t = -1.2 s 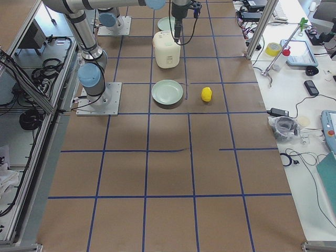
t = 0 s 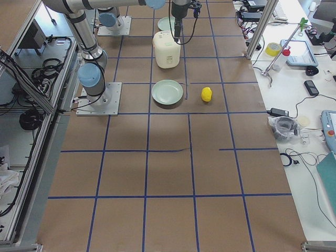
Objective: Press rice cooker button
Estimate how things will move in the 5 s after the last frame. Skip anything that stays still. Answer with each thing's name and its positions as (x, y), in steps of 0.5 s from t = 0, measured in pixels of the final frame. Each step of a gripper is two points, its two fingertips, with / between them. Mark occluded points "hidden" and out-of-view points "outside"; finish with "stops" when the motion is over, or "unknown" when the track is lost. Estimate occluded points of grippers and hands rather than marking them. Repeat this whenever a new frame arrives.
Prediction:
black robot gripper: (176, 41)/(177, 41) (176, 41)/(177, 41) (175, 40)/(176, 40) (173, 40)/(174, 40) (170, 40)/(171, 40) (168, 41)/(169, 41) (168, 42)/(169, 42) (167, 43)/(168, 43) (167, 44)/(168, 44) (168, 43)/(169, 43) (170, 40)/(171, 40)

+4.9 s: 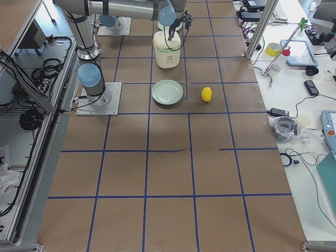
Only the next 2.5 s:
white rice cooker lid: (167, 39) (166, 32) (165, 25) (164, 20) stops
black robot gripper: (170, 40)/(171, 40) (172, 38)/(174, 38) (175, 36)/(176, 36) (178, 35)/(179, 35) (179, 39)/(180, 39) (181, 43)/(182, 43)

